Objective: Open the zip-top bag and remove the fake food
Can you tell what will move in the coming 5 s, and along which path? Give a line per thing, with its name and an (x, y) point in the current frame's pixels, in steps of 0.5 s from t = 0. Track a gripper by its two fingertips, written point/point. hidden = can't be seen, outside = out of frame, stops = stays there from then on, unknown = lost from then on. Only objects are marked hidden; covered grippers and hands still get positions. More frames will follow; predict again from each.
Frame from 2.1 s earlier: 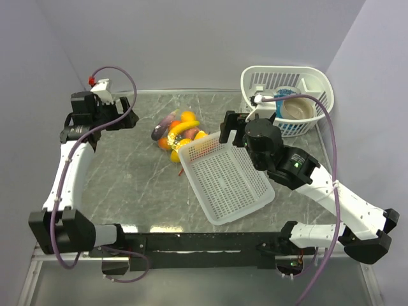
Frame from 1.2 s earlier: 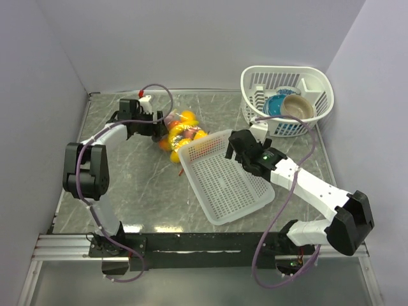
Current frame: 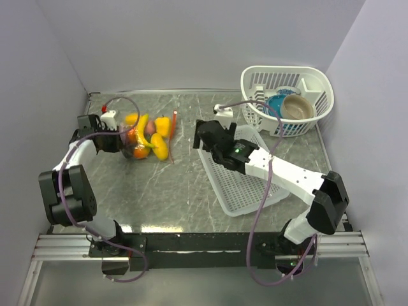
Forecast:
clear zip-top bag of fake food with red zipper: (149, 136) (136, 152) (134, 154) (133, 154) (133, 155) (132, 155) (131, 156) (144, 148) (165, 137) (169, 151) (172, 156)
yellow fake mango: (159, 147) (146, 165) (144, 167) (144, 168) (143, 169) (143, 169) (142, 170) (149, 162) (173, 151) (186, 157) (190, 162)
yellow fake bell pepper: (163, 126) (151, 142) (149, 145) (149, 146) (148, 145) (147, 145) (144, 145) (143, 135) (159, 128) (163, 143) (167, 149)
robot's left gripper: (124, 146)/(124, 146) (111, 168)/(111, 168) (108, 169)/(108, 169) (107, 170)/(107, 170) (106, 171)/(106, 171) (106, 172)/(108, 172) (102, 124)/(117, 130) (127, 113)/(131, 123) (123, 103)/(129, 119) (126, 124)/(132, 135) (146, 125)/(149, 148)
robot's right gripper: (200, 137)/(221, 139) (161, 146)/(180, 145) (150, 143)/(161, 143) (160, 150)/(171, 151) (155, 139)/(163, 140) (157, 140)/(157, 140) (153, 138)/(153, 138) (142, 122)/(142, 122) (157, 118)/(157, 118) (164, 150)/(164, 150) (168, 142)/(168, 142)

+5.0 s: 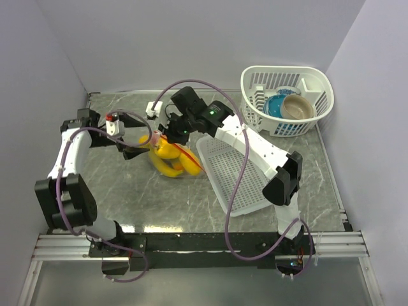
yellow fake mango: (190, 162) (194, 159) (195, 149) (194, 149) (193, 151) (193, 157) (195, 153) (191, 158) stops
robot's left gripper: (146, 125)/(149, 148) (151, 114)/(153, 139) (151, 117)/(153, 139) (152, 121)/(154, 143) (158, 124)/(158, 140) (157, 131)/(157, 131) (158, 126)/(158, 146) (158, 132)/(158, 132) stops
robot's right gripper: (168, 142)/(168, 142) (167, 139)/(167, 139) (169, 134)/(169, 134) (168, 132)/(168, 132) (166, 134)/(166, 134) (166, 139)/(166, 139) (169, 136)/(169, 136) (168, 136)/(168, 136) (163, 131)/(164, 129) (156, 136)/(158, 128) (153, 134)/(154, 130)

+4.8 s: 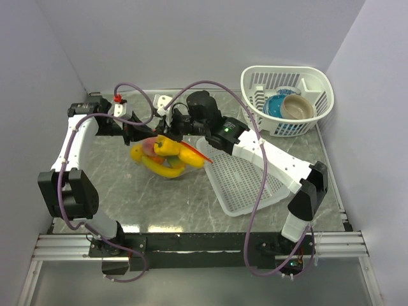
clear zip-top bag of fake food with red zipper: (169, 156) (169, 156) (168, 157) (168, 157) (168, 157) (166, 155) (157, 146) (141, 139) (129, 149) (140, 159) (158, 164)
yellow fake mango: (191, 157) (191, 158) (191, 158) (191, 159) (192, 159) (190, 154) (181, 146) (165, 148) (148, 163) (148, 177) (160, 184)
yellow fake bell pepper: (167, 146) (167, 147) (166, 148) (167, 148) (167, 148) (165, 146) (156, 138) (141, 132) (130, 140) (149, 151) (174, 160)
robot's left gripper: (158, 133)/(158, 133) (158, 134)/(158, 134) (158, 135)/(158, 135) (158, 135)/(158, 135) (158, 136)/(158, 136) (158, 136)/(158, 136) (145, 124)/(145, 124) (130, 114)/(130, 114) (117, 121)/(117, 121) (121, 126)/(123, 129) (162, 140)/(163, 142)
robot's right gripper: (154, 133)/(155, 131) (155, 141)/(158, 130) (156, 134)/(157, 131) (156, 134)/(157, 130) (157, 131)/(157, 130) (165, 132)/(166, 130) (180, 135)/(181, 134) (186, 149)/(186, 148) (154, 178)/(155, 177) (146, 194)/(147, 192) (161, 192)/(173, 176)

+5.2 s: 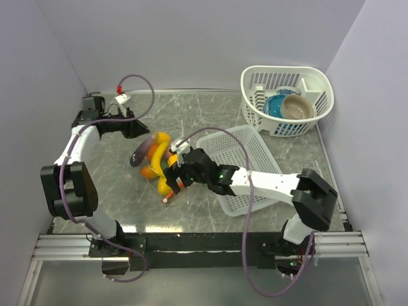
clear zip-top bag of fake food with red zipper: (163, 164) (164, 164) (167, 166) (171, 167) (171, 167) (170, 167) stops
yellow fake bell pepper: (177, 162) (178, 161) (184, 164) (191, 166) (190, 166) (190, 166) (189, 167) (188, 167) (189, 167) (188, 169) (188, 171)
robot's left gripper: (148, 128)/(150, 131) (141, 141)/(143, 144) (146, 147)/(148, 149) (148, 153)/(150, 155) (148, 154)/(150, 156) (147, 155)/(149, 156) (147, 155)/(148, 156) (146, 157)/(147, 158) (148, 156)/(149, 158) (156, 157)/(157, 159) (156, 160)/(156, 160)
robot's right gripper: (167, 183)/(182, 168) (182, 191)/(196, 178) (179, 196)/(194, 183) (175, 192)/(189, 178) (173, 189)/(187, 175) (174, 193)/(187, 180) (179, 197)/(193, 184) (179, 193)/(193, 181) (167, 195)/(181, 181) (157, 193)/(171, 178) (163, 196)/(171, 188)

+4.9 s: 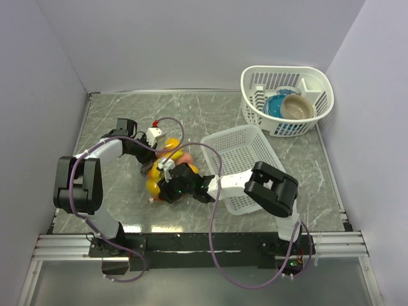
yellow fake mango: (159, 186) (179, 180) (238, 137) (247, 151) (241, 154) stops
yellow fake bell pepper: (188, 171) hidden (179, 180) (179, 180) (179, 180) (178, 180) (171, 176) (171, 175) (173, 175) (171, 181) (171, 183)
robot's left gripper: (157, 159)/(157, 159) (149, 158)/(149, 158) (146, 160)/(146, 160) (146, 162)/(146, 162) stops
robot's right gripper: (162, 195)/(168, 188) (182, 191)/(192, 181) (234, 150)/(248, 149) (219, 160)/(233, 157) (190, 187)/(192, 186) (177, 194)/(189, 184) (166, 193)/(182, 180) (168, 186)/(186, 175) (168, 186)/(185, 175) (155, 175)/(172, 162) (164, 180)/(181, 169)

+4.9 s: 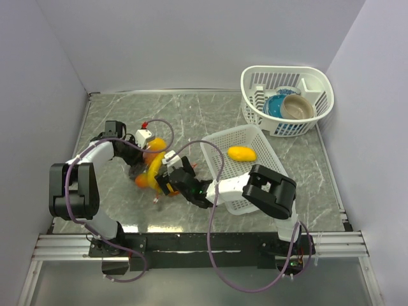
yellow fake bell pepper: (171, 183) (171, 184) (189, 184) (222, 161) (241, 162) (257, 172) stops
robot's left gripper: (143, 161)/(143, 161) (143, 162)/(143, 162) (143, 162)/(143, 162) (145, 161)/(145, 161) (147, 145)/(147, 145) (148, 142)/(148, 142) (150, 156)/(150, 156) (152, 163)/(152, 163) stops
robot's right gripper: (163, 180)/(180, 169) (165, 181)/(182, 171) (173, 183)/(190, 172) (215, 154)/(235, 151) (214, 156)/(235, 153) (185, 186)/(185, 186) (169, 189)/(171, 188) (157, 191)/(174, 180) (146, 182)/(165, 171) (148, 186)/(164, 177) (165, 188)/(171, 184)

